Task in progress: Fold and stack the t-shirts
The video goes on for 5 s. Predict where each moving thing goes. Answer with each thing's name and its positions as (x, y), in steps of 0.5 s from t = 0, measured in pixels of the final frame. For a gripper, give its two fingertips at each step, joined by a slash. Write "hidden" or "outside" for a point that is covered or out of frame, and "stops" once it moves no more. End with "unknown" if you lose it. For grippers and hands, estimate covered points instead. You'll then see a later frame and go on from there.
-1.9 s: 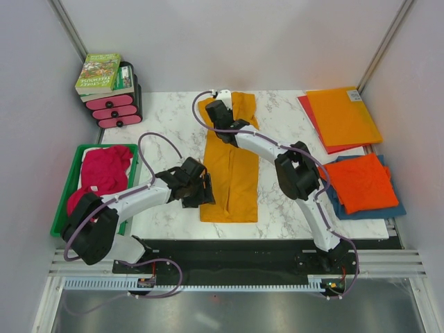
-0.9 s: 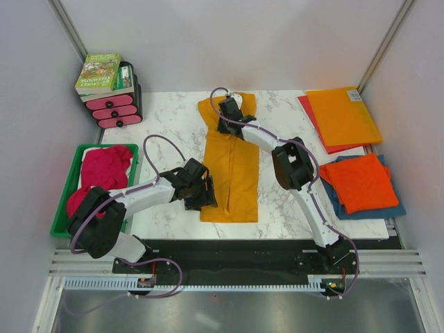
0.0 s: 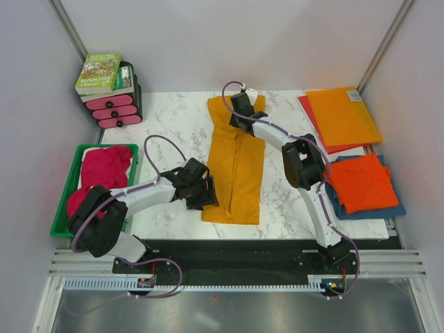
mustard yellow t-shirt: (236, 159) (236, 159) (236, 159) (237, 159) (239, 160) (239, 161) (239, 164) (239, 167) stops
robot's left gripper: (203, 208)/(218, 205) (203, 208)/(218, 205) (204, 208)/(218, 205) (204, 208)/(219, 205) (202, 199)/(218, 195) (201, 201)/(214, 198) (203, 214)/(215, 212) (217, 226)/(219, 227) (201, 225)/(218, 226) (199, 232)/(211, 231) (202, 231)/(214, 230)
robot's right gripper: (235, 121)/(235, 121) (248, 123)/(248, 123) (248, 104)/(249, 104) (250, 126)/(251, 126) (246, 106)/(259, 110) (258, 162)/(258, 162) (263, 175)/(263, 175) (267, 184)/(267, 184) (261, 184)/(267, 185) (260, 211)/(265, 211) (254, 218)/(256, 218)

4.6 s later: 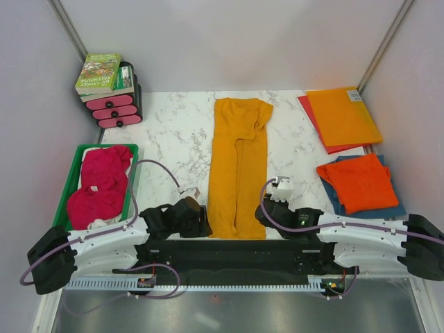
mustard yellow t-shirt: (239, 168) (239, 168) (239, 168) (239, 168) (239, 169) (239, 169) (239, 170) (240, 166) (242, 156) (243, 148) (243, 146)
robot's left gripper: (198, 232)/(211, 231) (202, 230)/(215, 230) (203, 232)/(211, 231) (210, 233)/(210, 233) (209, 234)/(209, 234) (209, 234)/(209, 234) (209, 235)/(209, 235) (210, 227)/(210, 227) (217, 191)/(217, 191) (217, 155)/(217, 155) (218, 152)/(218, 152)
robot's right gripper: (260, 211)/(264, 211) (254, 218)/(256, 218) (257, 217)/(260, 217) (255, 221)/(260, 222) (256, 231)/(267, 232) (262, 234)/(269, 235) (264, 238)/(264, 238) (257, 231)/(257, 231) (277, 188)/(277, 188) (264, 152)/(264, 152) (267, 146)/(267, 146)

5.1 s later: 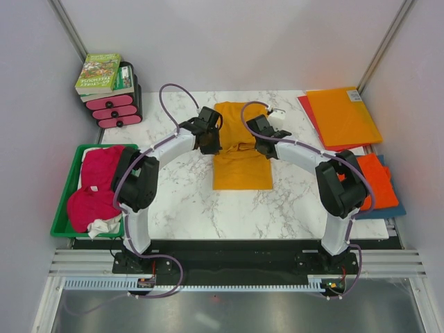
mustard yellow t-shirt: (243, 146) (243, 145) (243, 145) (243, 145) (243, 145) (243, 145) (243, 145) (242, 149) (240, 163) (243, 183) (243, 183)
robot's left gripper: (218, 152)/(218, 152) (219, 149)/(219, 149) (209, 148)/(225, 146) (223, 167)/(223, 167) (226, 179)/(226, 179) (224, 183)/(224, 183) (222, 177)/(227, 176) (227, 174)/(228, 174) (214, 201)/(214, 201) (203, 212)/(209, 212) (196, 229)/(206, 229)
robot's right gripper: (267, 146)/(267, 146) (269, 154)/(269, 154) (263, 150)/(274, 153) (257, 151)/(257, 151) (251, 158)/(251, 158) (255, 136)/(255, 136) (255, 146)/(258, 147) (258, 168)/(258, 168) (252, 196)/(252, 196) (259, 206)/(267, 207) (258, 193)/(270, 196)

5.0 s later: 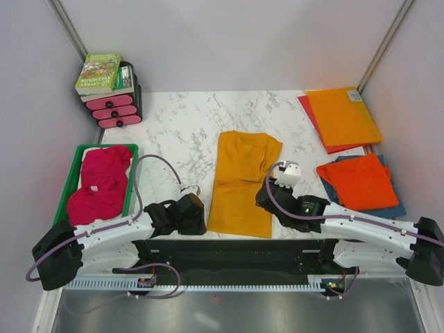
mustard yellow t-shirt: (243, 183) (243, 183) (243, 183) (243, 184) (242, 185) (242, 185) (242, 185) (243, 181) (245, 174) (248, 168) (250, 163)
robot's left gripper: (196, 229)/(206, 229) (199, 225)/(209, 225) (203, 225)/(212, 225) (206, 226)/(210, 226) (205, 229)/(205, 229) (206, 229)/(206, 229) (206, 229)/(206, 229) (206, 230)/(206, 230) (213, 221)/(213, 221) (227, 190)/(227, 190) (220, 154)/(220, 154)
robot's right gripper: (258, 193)/(271, 196) (261, 203)/(273, 205) (264, 205)/(276, 208) (267, 209)/(279, 212) (265, 216)/(277, 219) (265, 232)/(277, 234) (267, 235)/(272, 236) (267, 237)/(267, 237) (269, 223)/(269, 223) (284, 189)/(284, 189) (280, 153)/(280, 153)

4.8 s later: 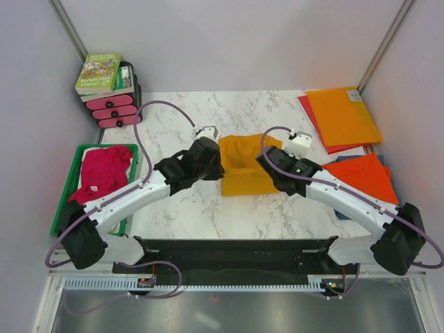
mustard yellow t-shirt: (250, 164) (250, 160) (250, 155) (248, 150) (248, 150) (249, 152) (245, 165) (240, 176) stops
robot's left gripper: (223, 170)/(223, 170) (221, 146)/(221, 146) (219, 137)/(219, 137) (218, 132)/(218, 131) (213, 133)/(221, 131) (232, 161)/(236, 160) (217, 179)/(220, 179) (204, 182)/(218, 181) (188, 185)/(205, 185) (184, 209)/(201, 209) (187, 222)/(205, 225)
robot's right gripper: (285, 169)/(285, 169) (278, 142)/(278, 142) (274, 133)/(274, 133) (268, 124)/(268, 124) (260, 124)/(262, 124) (259, 151)/(259, 151) (250, 171)/(250, 171) (247, 170)/(259, 171) (268, 146)/(294, 148) (293, 164)/(321, 167) (301, 171)/(328, 177)

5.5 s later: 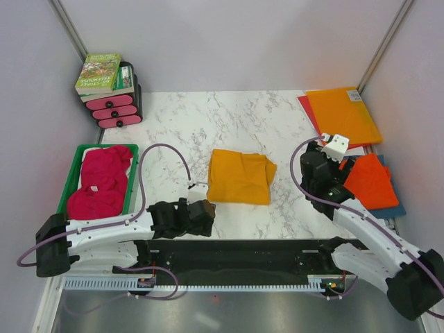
mustard yellow t-shirt: (240, 176) (240, 176) (240, 176) (240, 176) (240, 176) (240, 176) (240, 176) (240, 176) (243, 176) (247, 175) (249, 174)
robot's left gripper: (193, 222)/(211, 226) (197, 217)/(215, 221) (198, 219)/(216, 223) (202, 219)/(220, 224) (211, 208)/(229, 213) (206, 186)/(229, 188) (207, 172)/(229, 172) (225, 175)/(226, 175) (225, 183)/(225, 183) (233, 180)/(233, 180) (235, 179)/(235, 179)
robot's right gripper: (318, 152)/(343, 163) (310, 156)/(333, 162) (304, 155)/(327, 157) (301, 159)/(324, 160) (301, 159)/(323, 159) (298, 159)/(321, 159) (297, 125)/(321, 118) (285, 160)/(285, 160) (267, 173)/(282, 168) (266, 180)/(282, 176) (262, 172)/(277, 171)

